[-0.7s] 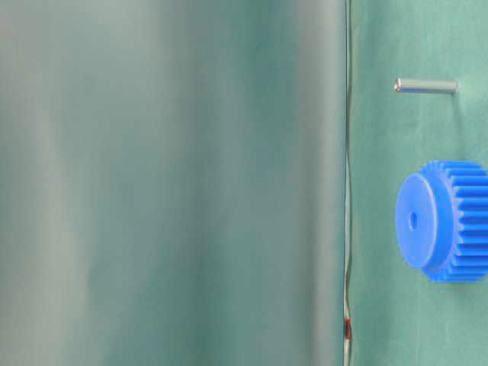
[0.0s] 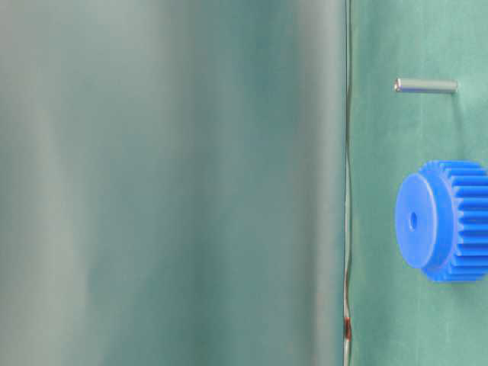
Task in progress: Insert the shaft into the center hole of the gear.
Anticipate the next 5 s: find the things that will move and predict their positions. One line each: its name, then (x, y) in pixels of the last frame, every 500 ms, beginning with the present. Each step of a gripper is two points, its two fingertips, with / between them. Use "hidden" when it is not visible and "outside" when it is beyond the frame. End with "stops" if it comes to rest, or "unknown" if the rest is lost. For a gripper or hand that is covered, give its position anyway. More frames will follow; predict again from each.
silver metal shaft: (426, 86) (426, 86) (426, 86) (426, 86) (426, 86) (426, 86) (393, 96) (351, 109) (327, 142) (335, 211) (357, 214)
black robot gripper: outside outside (277, 48)/(259, 53) (393, 96)/(363, 89) (413, 93)/(388, 90) (406, 93)/(396, 93) (371, 102)/(364, 102) (327, 114)/(322, 113) (303, 147)/(298, 147) (312, 217)/(306, 217) (333, 220)/(328, 219)

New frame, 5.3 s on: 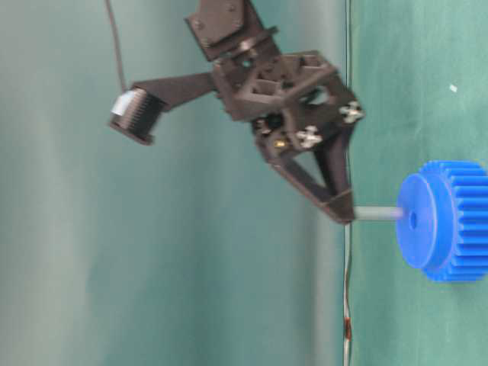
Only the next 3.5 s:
silver metal shaft: (372, 213) (384, 223) (380, 226) (389, 223) (399, 221) (408, 221) hidden hidden
black robot gripper: (348, 220)/(342, 219) (358, 231)/(353, 229) (356, 235)/(351, 233) (365, 233)/(359, 231) (374, 231)/(368, 229) (384, 231)/(378, 229) (405, 229)/(399, 227) (411, 227)/(400, 225)

